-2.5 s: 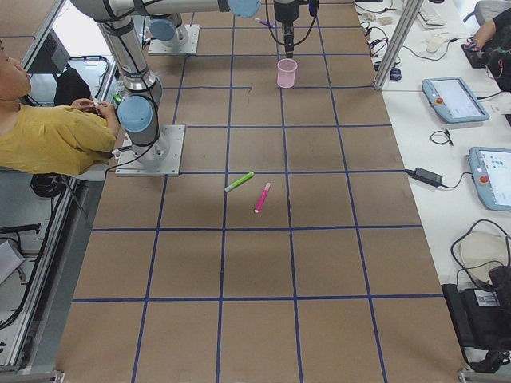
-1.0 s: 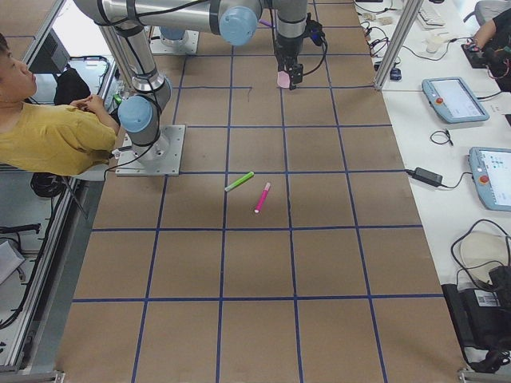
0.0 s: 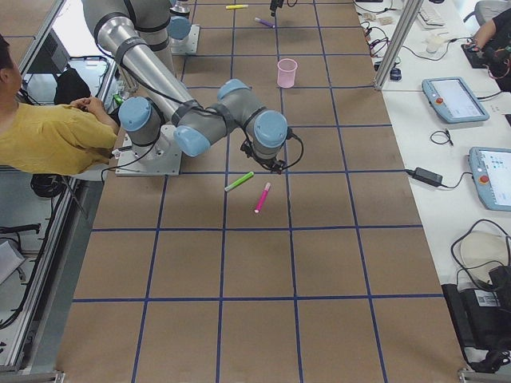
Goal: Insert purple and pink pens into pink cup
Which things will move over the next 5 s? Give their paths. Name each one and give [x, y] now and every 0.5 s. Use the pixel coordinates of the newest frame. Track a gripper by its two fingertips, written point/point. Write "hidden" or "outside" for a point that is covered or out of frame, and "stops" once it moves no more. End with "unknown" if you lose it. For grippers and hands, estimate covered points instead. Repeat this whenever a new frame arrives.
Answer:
pink pen: [262, 197] hidden hidden hidden [262, 197] [262, 197] [262, 196] [268, 177] [276, 147] [282, 102] [284, 75]
purple pen: [264, 22] [264, 22] [264, 22] [266, 21] [268, 19] [269, 16] [270, 14] [271, 12] [271, 12] hidden hidden
robot's left gripper: [279, 10]/[273, 17] [278, 18]/[270, 24] [279, 21]/[271, 27] [276, 25]/[274, 27] [278, 22]/[277, 23] [281, 18]/[279, 19] stops
robot's right gripper: [251, 156]/[272, 170] [250, 186]/[273, 194] [252, 196]/[274, 200] [253, 200]/[274, 202] [255, 201]/[270, 202] [258, 201]/[266, 201] [259, 200]/[264, 201] [262, 195]/[267, 196] [275, 157]/[280, 158] [281, 97]/[286, 97] [282, 62]/[286, 61]

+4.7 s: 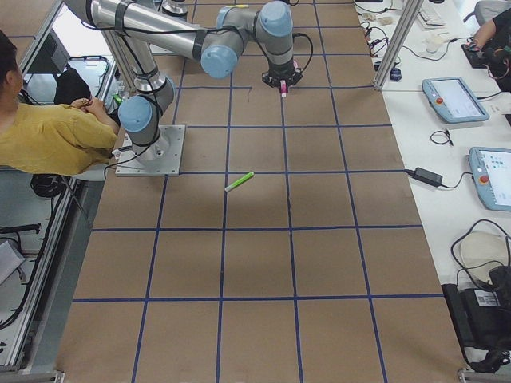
pink pen: [283, 85] [284, 70] [284, 55] [285, 52] [286, 59] [285, 68] [285, 74] stops
robot's left gripper: [283, 16]/[281, 17] [283, 17]/[281, 18] [283, 17]/[281, 19] [283, 18]/[281, 19] [284, 18]/[282, 19] [287, 18]/[286, 19] [299, 22]/[297, 23] [309, 27]/[308, 27] [314, 30]/[314, 31] [313, 29]/[313, 30] [307, 36]/[307, 37]
robot's right gripper: [282, 81]/[287, 81] [282, 57]/[286, 56] [281, 52]/[284, 50] [284, 54]/[287, 52] [283, 59]/[289, 55] [282, 56]/[298, 46] [291, 53]/[312, 44] [284, 57]/[307, 56] [280, 49]/[295, 61] [277, 44]/[280, 61] [276, 42]/[277, 59]

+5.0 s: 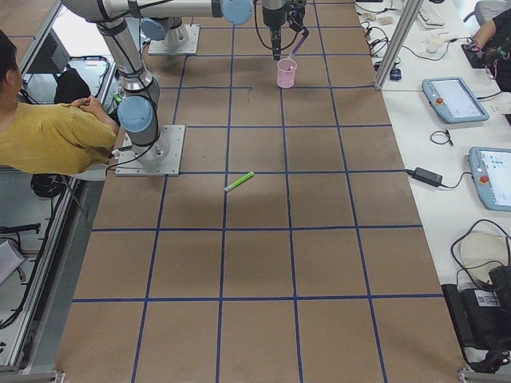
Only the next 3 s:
purple pen: [297, 47] [290, 58] [284, 69] [284, 71] stops
robot's left gripper: [308, 35]/[308, 36] [304, 44]/[304, 45] [302, 47]/[302, 52] [302, 37]/[302, 44] [297, 7]/[298, 14] outside outside

